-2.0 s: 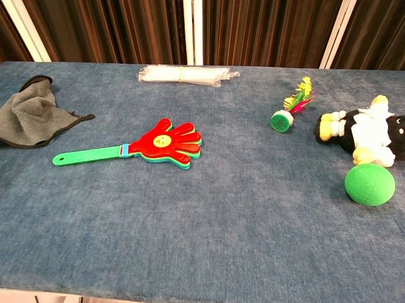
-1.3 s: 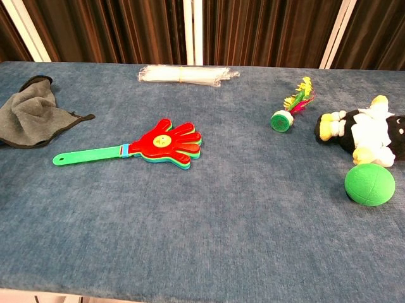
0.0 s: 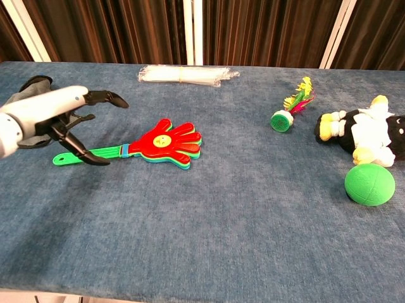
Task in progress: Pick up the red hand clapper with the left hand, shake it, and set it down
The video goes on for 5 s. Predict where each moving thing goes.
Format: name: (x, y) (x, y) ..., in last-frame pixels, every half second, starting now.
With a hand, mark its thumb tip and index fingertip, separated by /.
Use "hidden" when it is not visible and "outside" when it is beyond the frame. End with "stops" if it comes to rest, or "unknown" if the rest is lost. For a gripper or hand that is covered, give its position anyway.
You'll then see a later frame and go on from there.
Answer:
red hand clapper with green handle: (143, 146) (143, 146) (143, 146) (143, 143) (143, 142) (143, 142) (143, 141) (151, 130) (148, 121) (137, 104) (128, 95)
left robot hand: (109, 163)/(128, 106) (122, 163)/(129, 124) (130, 166)/(133, 132) (123, 155)/(126, 131) (123, 150)/(130, 129) (126, 150)/(133, 130) (128, 150)/(130, 133) (130, 136)/(134, 120) (129, 130)/(129, 115) (121, 122)/(116, 109) (111, 115)/(107, 97)

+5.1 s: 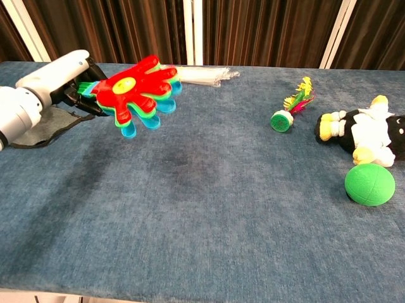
red hand clapper with green handle: (127, 93) (113, 74) (97, 69) (56, 16) (16, 25) (62, 40) (63, 66) hidden hidden (87, 73) (47, 34)
left robot hand: (110, 114)/(106, 96) (92, 101)/(91, 85) (70, 87)/(72, 71) (48, 60)/(39, 48) (42, 45)/(28, 49) (36, 73)/(34, 60) (27, 54)/(28, 42) (16, 15)/(6, 16) (38, 53)/(38, 40) (56, 79)/(64, 67) (40, 35)/(34, 31)

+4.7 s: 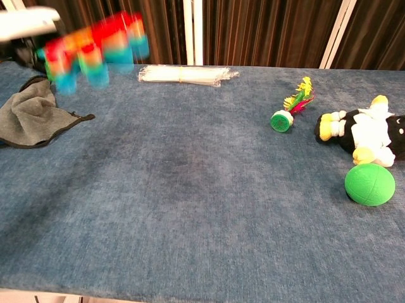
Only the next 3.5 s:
red hand clapper with green handle: (89, 52) (19, 22) (69, 100) (57, 32) (31, 9) (47, 60) (97, 125) (125, 120)
left robot hand: (56, 69)/(59, 57) (28, 13)/(16, 14) (49, 85)/(61, 75) (58, 65)/(55, 51) (51, 40)/(39, 33) (52, 64)/(50, 58) (66, 116)/(84, 101) (89, 121)/(98, 106)

